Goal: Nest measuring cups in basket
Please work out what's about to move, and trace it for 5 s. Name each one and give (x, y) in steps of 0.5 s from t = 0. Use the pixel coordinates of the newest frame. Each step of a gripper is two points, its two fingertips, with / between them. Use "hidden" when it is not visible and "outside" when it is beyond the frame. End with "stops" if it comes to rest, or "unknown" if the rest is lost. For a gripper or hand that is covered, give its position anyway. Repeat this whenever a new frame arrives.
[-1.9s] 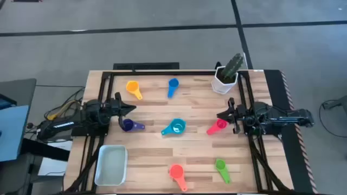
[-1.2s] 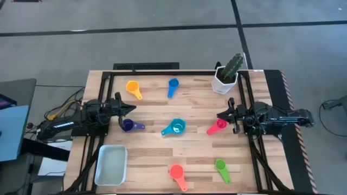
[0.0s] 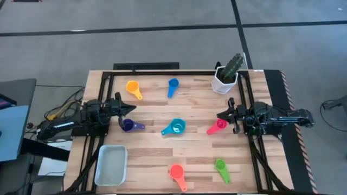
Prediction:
yellow measuring cup: (134, 89) (134, 89) (134, 89) (134, 89) (134, 89) (134, 89) (134, 89) (134, 89) (134, 89) (143, 92) (168, 102)
robot's left gripper: (136, 107)/(136, 107) (135, 103)/(135, 103) (133, 98)/(133, 98) (137, 100)/(137, 100) (136, 101)/(136, 101) (140, 94)/(140, 94) (134, 88)/(137, 88) (125, 85)/(129, 84) (126, 87)/(129, 87) (139, 84)/(139, 84) (171, 93)/(171, 93)
robot's right gripper: (217, 117)/(217, 115) (217, 117)/(217, 115) (220, 101)/(220, 100) (221, 97)/(220, 96) (207, 102)/(207, 102) (199, 97)/(199, 97) (201, 92)/(203, 90) (202, 98)/(206, 95) (201, 100)/(205, 97) (201, 104)/(203, 103) (207, 111)/(209, 111)

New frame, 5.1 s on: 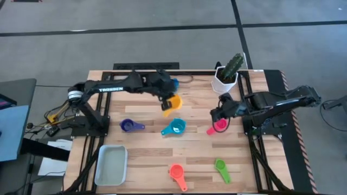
yellow measuring cup: (173, 105) (176, 120) (175, 124) (174, 125) (174, 126) (175, 127) stops
robot's left gripper: (175, 96)/(175, 96) (181, 113)/(181, 113) (180, 116)/(180, 116) (179, 118)/(179, 119) (179, 118)/(179, 119) (172, 116)/(173, 119) (161, 122)/(163, 124) (166, 129)/(167, 132) (167, 130)/(168, 132) (167, 132)/(168, 134) (160, 130)/(161, 133)
robot's right gripper: (210, 114)/(211, 114) (213, 122)/(214, 121) (214, 122)/(214, 122) (214, 122)/(214, 122) (213, 122)/(215, 122) (213, 121)/(216, 121) (200, 126)/(203, 125) (188, 135)/(190, 135) (181, 137)/(182, 136) (180, 137)/(181, 137) (185, 141)/(186, 140)

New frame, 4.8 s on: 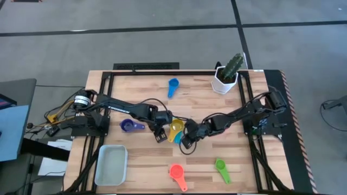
robot's left gripper: (161, 130)/(162, 133) (165, 132)/(166, 136) (170, 135)/(170, 138) (164, 134)/(165, 137) (163, 136)/(164, 140) (165, 147)/(167, 150) (162, 159)/(164, 161) (143, 141)/(146, 143) (125, 125)/(126, 125) (118, 125)/(123, 125) (121, 127)/(124, 127)
robot's right gripper: (184, 141)/(185, 141) (182, 139)/(183, 139) (177, 139)/(177, 138) (177, 140)/(178, 139) (192, 141)/(194, 138) (208, 143)/(211, 136) (211, 149)/(213, 140) (218, 154)/(220, 146) (217, 153)/(219, 145) (211, 145)/(214, 137) (209, 140)/(212, 133)

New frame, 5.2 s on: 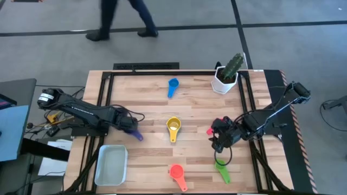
purple measuring cup: (132, 130) (147, 129) (170, 121) (172, 124) (173, 126) stops
robot's left gripper: (126, 126)/(127, 126) (145, 119)/(145, 119) (169, 110)/(169, 110) (172, 114)/(172, 114) (172, 116)/(172, 117) (172, 115)/(173, 118) (173, 115)/(175, 119) (174, 125)/(177, 129) (168, 148)/(171, 151) (152, 156)/(156, 159) (139, 159)/(142, 163)
robot's right gripper: (209, 140)/(212, 133) (210, 141)/(213, 135) (210, 143)/(213, 138) (214, 145)/(217, 141) (213, 144)/(216, 140) (213, 144)/(216, 140) (213, 144)/(216, 140) (212, 144)/(215, 140) (200, 149)/(201, 143) (191, 159)/(192, 155) (186, 169)/(189, 164)

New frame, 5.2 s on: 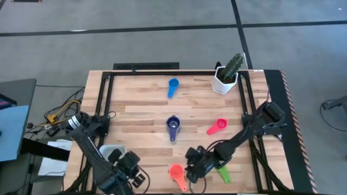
coral measuring cup: (178, 177) (178, 176) (179, 175) (180, 171) (182, 169) (182, 163) (186, 138) (193, 123) (198, 114) (198, 114) (189, 119)
robot's left gripper: (134, 160)/(137, 164) (131, 163)/(134, 167) (135, 160)/(138, 164) (137, 157)/(140, 161) (136, 158)/(139, 162) (138, 157)/(141, 160) (158, 145)/(161, 148) (185, 131)/(188, 135) (195, 123)/(198, 126) (197, 123)/(200, 126) (197, 125)/(197, 125)
robot's right gripper: (185, 171)/(188, 165) (180, 175)/(183, 168) (181, 169)/(184, 162) (182, 166)/(184, 159) (180, 164)/(182, 159) (181, 156)/(182, 155) (192, 127)/(193, 127) (197, 116)/(198, 116) (203, 108)/(204, 108) (205, 107)/(205, 106) (202, 112)/(203, 111)

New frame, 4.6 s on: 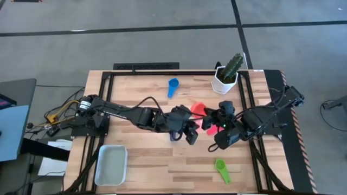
coral measuring cup: (198, 114) (187, 120) (180, 125) (176, 126) stops
robot's left gripper: (198, 123)/(200, 125) (192, 127)/(193, 127) (178, 135)/(178, 135) (178, 132)/(178, 132) (172, 130)/(172, 130) (172, 132)/(172, 132) (173, 133)/(173, 133) (173, 132)/(173, 132) (162, 134)/(163, 135) (153, 110)/(154, 112) (151, 105)/(152, 106)
robot's right gripper: (204, 108)/(204, 107) (201, 113)/(203, 112) (200, 122)/(205, 117) (200, 124)/(206, 119) (199, 120)/(204, 115) (179, 121)/(184, 116) (175, 120)/(178, 116) (175, 116)/(175, 116) stops

